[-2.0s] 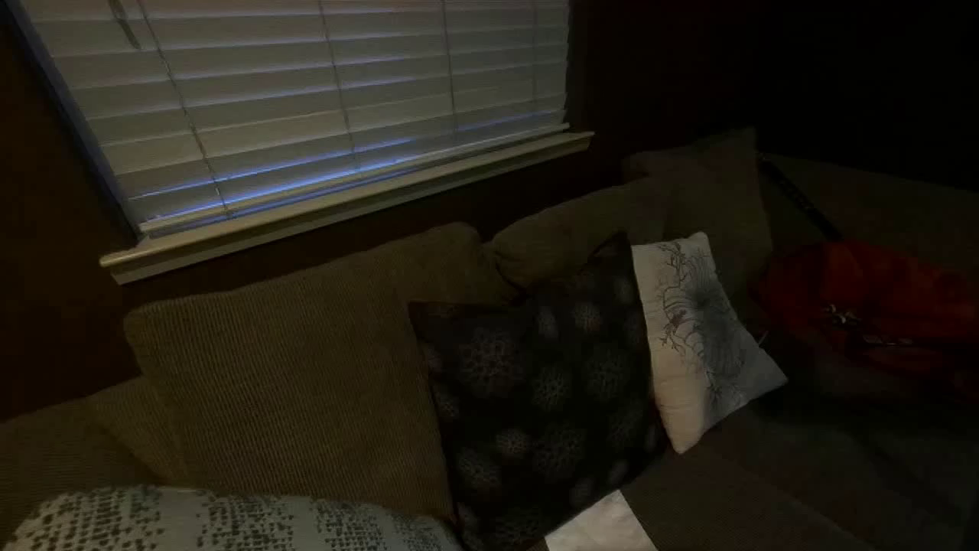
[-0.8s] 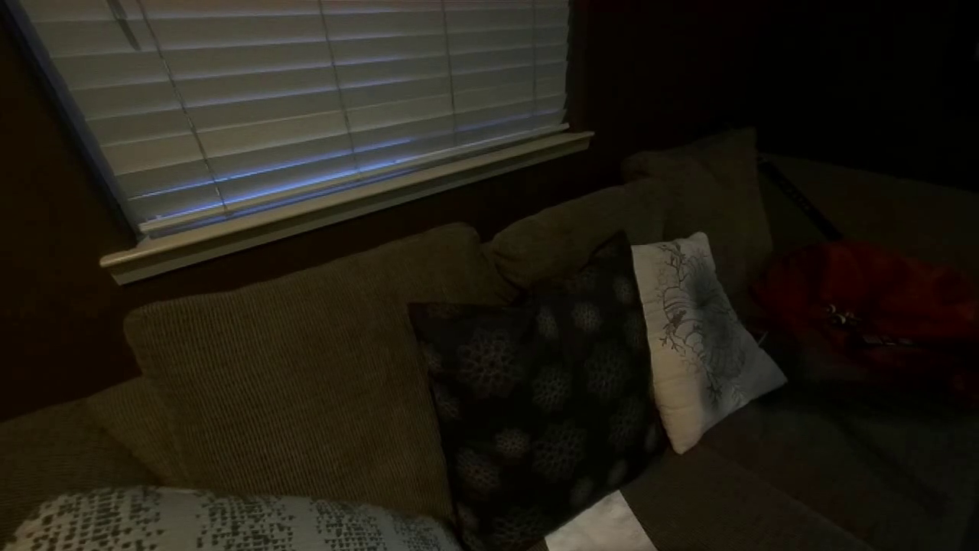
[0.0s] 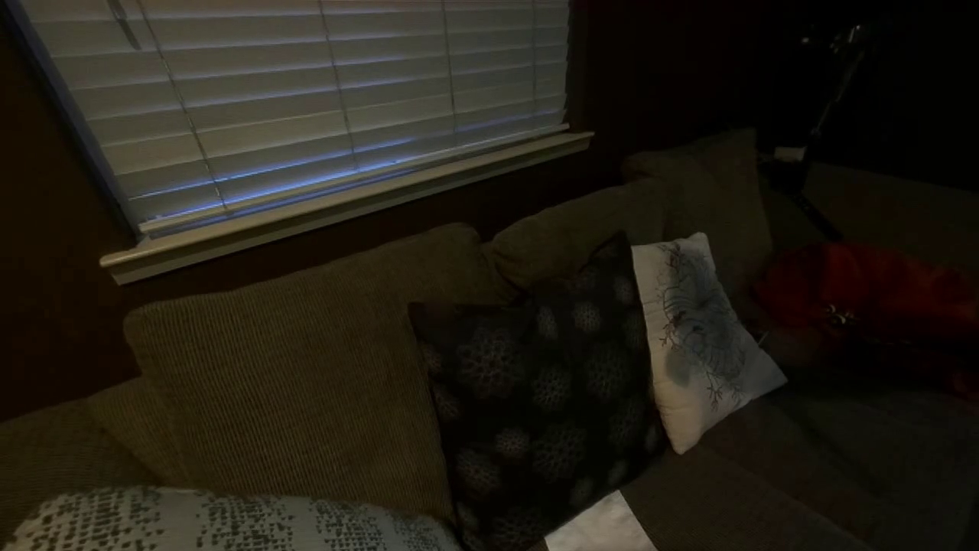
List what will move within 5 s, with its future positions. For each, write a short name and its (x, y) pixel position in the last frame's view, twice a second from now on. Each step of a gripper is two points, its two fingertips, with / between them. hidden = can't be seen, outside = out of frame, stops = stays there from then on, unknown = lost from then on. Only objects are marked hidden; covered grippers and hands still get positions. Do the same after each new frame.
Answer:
gripper: (824, 153)/(784, 185) (783, 181)/(739, 215) (779, 187)/(735, 220) (779, 187)/(734, 220) (779, 187)/(734, 220) (779, 187)/(734, 220) (780, 186)/(735, 218) (784, 169)/(733, 194) (776, 183)/(726, 206) (764, 207)/(714, 227) (763, 212)/(713, 231)

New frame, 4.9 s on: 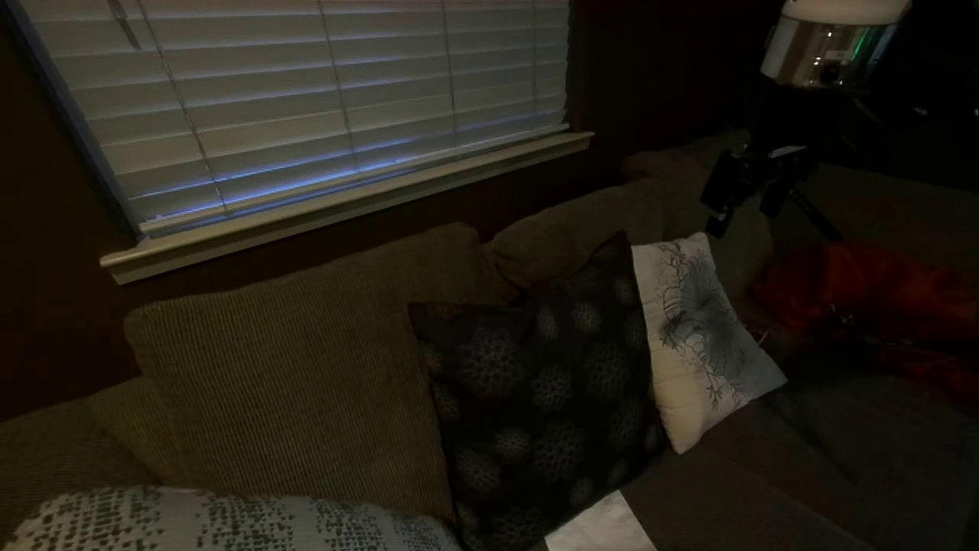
gripper: (764, 212)/(714, 232) (764, 211)/(713, 229) (743, 221)/(693, 233) (685, 228)/(634, 233) (650, 251)/(599, 254) (624, 267)/(575, 271) (608, 279)/(560, 280) (594, 289)/(563, 290) (581, 289)/(575, 289) (577, 289)/(575, 289) (584, 283)/(582, 283)

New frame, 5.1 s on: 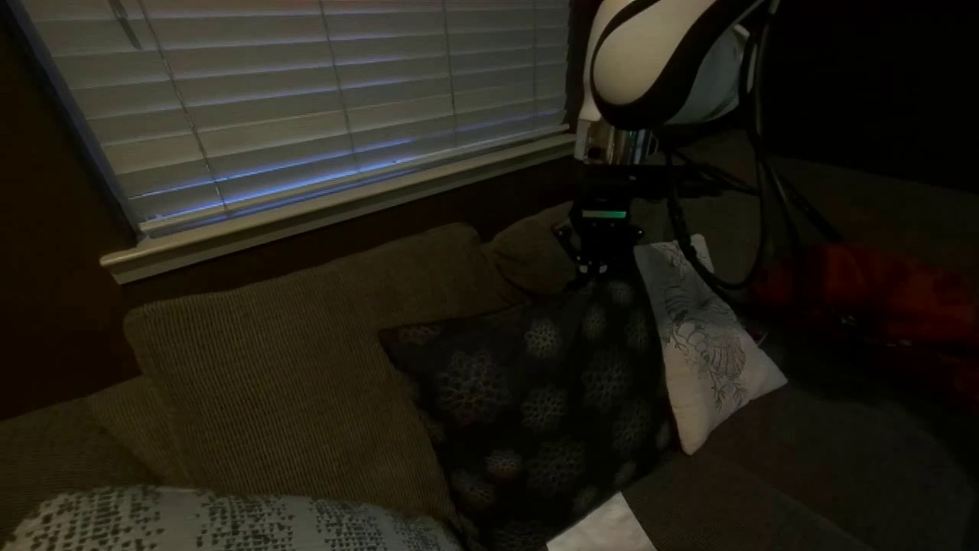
black floral pillow: (540, 404) (569, 408) (586, 417) (602, 426) (618, 435) (664, 422) (706, 403) (739, 378) (756, 370) (773, 361) (786, 355)
gripper: (590, 285)/(588, 285) (621, 280)/(619, 280) (653, 274)/(650, 274) (674, 283)/(671, 283) (691, 281)/(688, 280) (711, 269)/(708, 268) (754, 244)/(751, 243) (796, 226)/(793, 226) (838, 216)/(837, 216) (839, 216)/(837, 216) (843, 224)/(842, 224)

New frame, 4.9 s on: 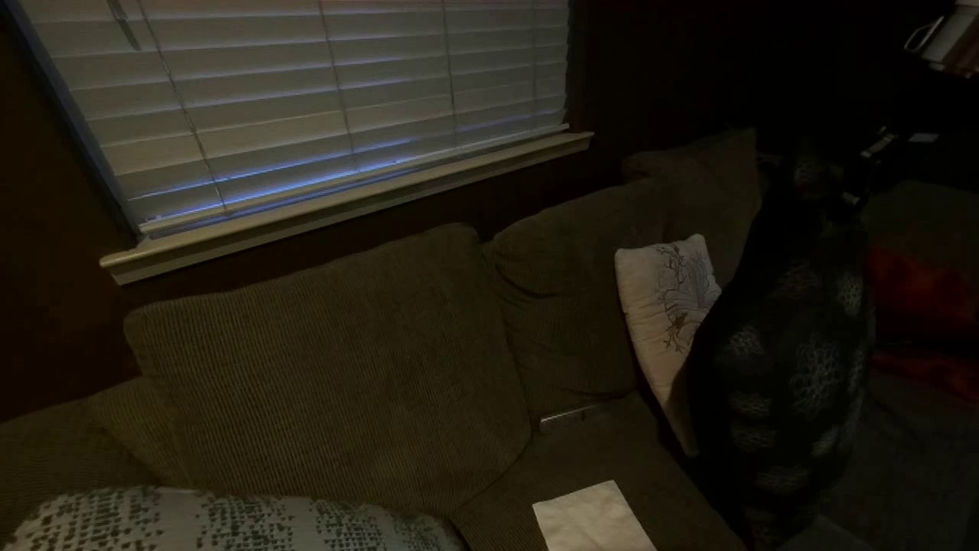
black floral pillow: (785, 355) (789, 356) (793, 356) (796, 357) (783, 359) (770, 361) (761, 362) stops
gripper: (839, 217)/(838, 218) (861, 233)/(859, 233) (864, 226)/(863, 226) (854, 220)/(852, 220) (833, 220)/(831, 220) (806, 228)/(804, 228) (791, 210)/(774, 209) (779, 191)/(742, 186) (750, 205)/(708, 198) (746, 210)/(703, 203) (729, 214)/(688, 206)

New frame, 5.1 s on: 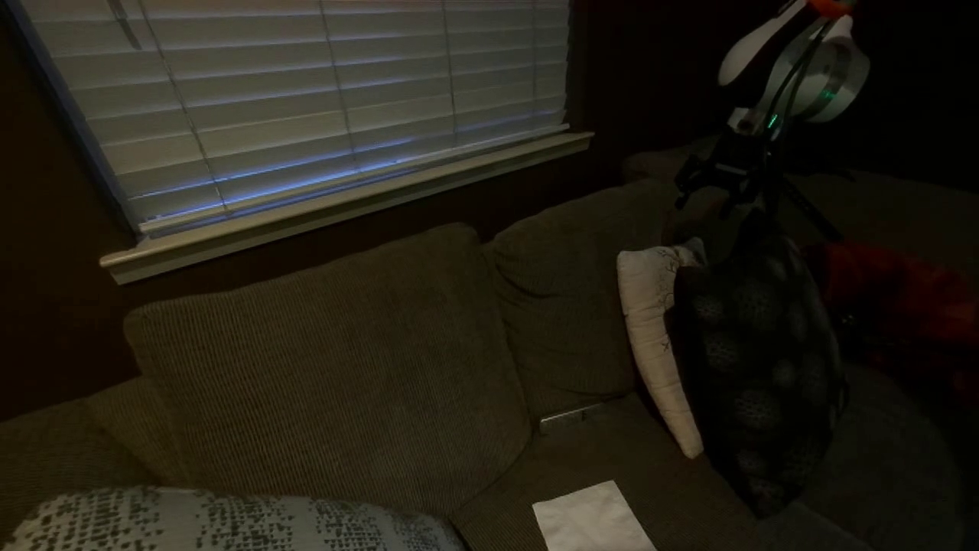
white pillow with branch print: (695, 338) (695, 338) (694, 338) (693, 338) (691, 338) (687, 337) (677, 329) (661, 317) (647, 311) (646, 313) (638, 317)
gripper: (721, 216)/(681, 208) (700, 231)/(661, 223) (687, 250)/(649, 242) (676, 259)/(644, 253) (655, 256)/(644, 253) (631, 240)/(631, 240) (625, 239)/(625, 239) (616, 226)/(616, 225) (603, 227)/(602, 226) (606, 228)/(606, 227) (590, 237)/(590, 237)

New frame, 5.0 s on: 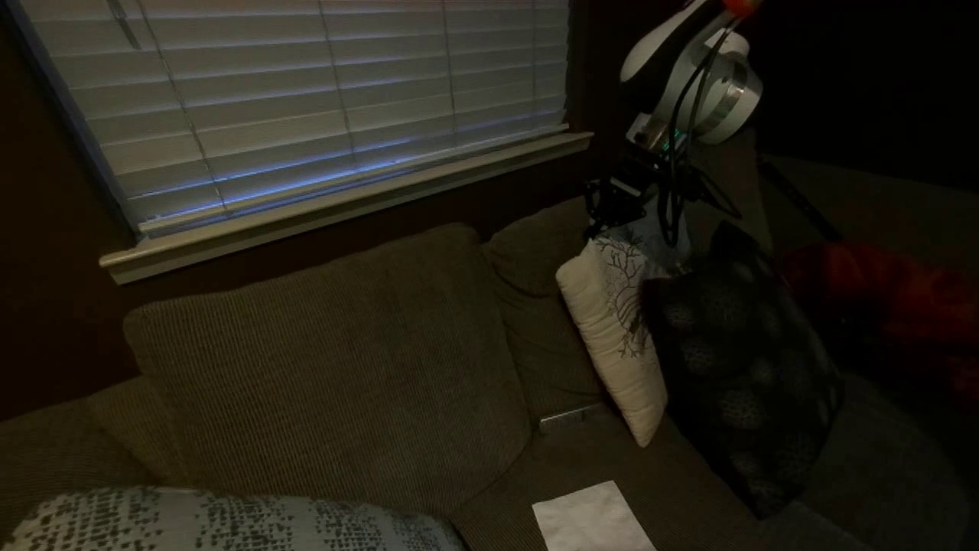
black floral pillow: (743, 369) (743, 369) (743, 370) (741, 372) (740, 373) (739, 374) (734, 375) (730, 379) (726, 382) stops
white pillow with branch print: (638, 317) (630, 319) (615, 314) (601, 312) (597, 315) (591, 332) (578, 350) (565, 353) (552, 356) (536, 355) (519, 350)
gripper: (590, 237)/(590, 237) (583, 242)/(583, 241) (579, 230)/(579, 230) (557, 229)/(556, 229) (557, 234)/(556, 234) (546, 268)/(546, 268) (523, 295)/(522, 295) (494, 284)/(494, 284) (498, 286)/(498, 286) (482, 269)/(482, 269) (462, 253)/(462, 253)

